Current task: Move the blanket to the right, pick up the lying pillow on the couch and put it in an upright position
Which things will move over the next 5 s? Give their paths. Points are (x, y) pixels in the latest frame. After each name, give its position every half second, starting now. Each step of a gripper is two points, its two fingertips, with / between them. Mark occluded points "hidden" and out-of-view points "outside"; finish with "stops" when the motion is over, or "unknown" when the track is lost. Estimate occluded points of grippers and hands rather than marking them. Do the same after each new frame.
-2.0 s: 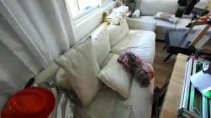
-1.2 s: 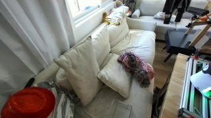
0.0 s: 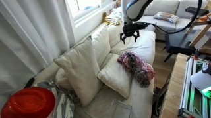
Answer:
pink knitted blanket: (137, 68) (137, 68) (137, 68) (137, 68) (137, 68) (137, 68) (137, 68) (137, 67) (136, 62) (136, 58) (136, 57)
gripper: (135, 42)/(125, 44) (134, 47)/(125, 49) (134, 46)/(124, 48) (134, 48)/(125, 50) (131, 55)/(123, 57) (129, 57)/(122, 59) (128, 59)/(125, 60) (129, 56)/(127, 56) (133, 47)/(131, 47) (135, 43)/(133, 43) (134, 43)/(133, 43)

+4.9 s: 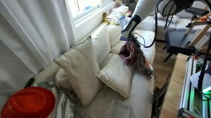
pink knitted blanket: (136, 58) (135, 55) (137, 51) (138, 46) (139, 46) (138, 49) (138, 51) stops
gripper: (135, 43)/(133, 43) (135, 41)/(134, 40) (140, 35)/(139, 35) (142, 28)/(141, 27) (143, 34)/(142, 33) (141, 38)/(140, 37) (145, 37)/(140, 37) (147, 37)/(141, 40) (146, 36)/(140, 41) (148, 36)/(142, 42) (145, 37)/(140, 45)

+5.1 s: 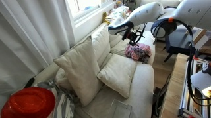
gripper: (145, 37)/(140, 45) (138, 43)/(133, 51) (136, 44)/(132, 51) (125, 51)/(120, 58) (119, 57)/(114, 63) (114, 59)/(109, 65) (111, 64)/(106, 70) (113, 68)/(110, 75) (112, 68)/(109, 75) (108, 72)/(105, 80) (106, 74)/(103, 82)

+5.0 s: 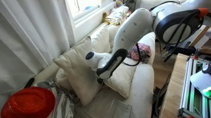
small cream pillow: (119, 74) (119, 74) (119, 74) (120, 72) (121, 68) (122, 64) (122, 63) (120, 58) (115, 55) (109, 53) (106, 54)
gripper: (106, 74)/(103, 82) (107, 75)/(105, 82) (107, 77)/(106, 79) (107, 75)/(107, 76) (109, 65)/(109, 65) (114, 56)/(114, 57) (114, 56)/(113, 56) (113, 45)/(112, 45) (110, 38)/(109, 38) (107, 29)/(106, 29) (106, 23)/(105, 22)

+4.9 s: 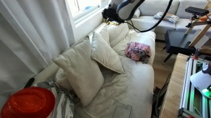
gripper: (106, 23)/(105, 22) (105, 27)/(101, 26) (104, 35)/(95, 34) (101, 42)/(92, 42) (99, 42)/(94, 42) (97, 42)/(96, 42) (100, 39)/(99, 39) (104, 34)/(104, 34) (104, 31)/(103, 31) (105, 31)/(105, 30) (104, 32)/(101, 30)

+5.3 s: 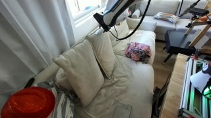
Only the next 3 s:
gripper: (104, 32)/(100, 27) (108, 27)/(102, 21) (112, 27)/(103, 23) (121, 30)/(111, 28) (123, 26)/(113, 25) stops

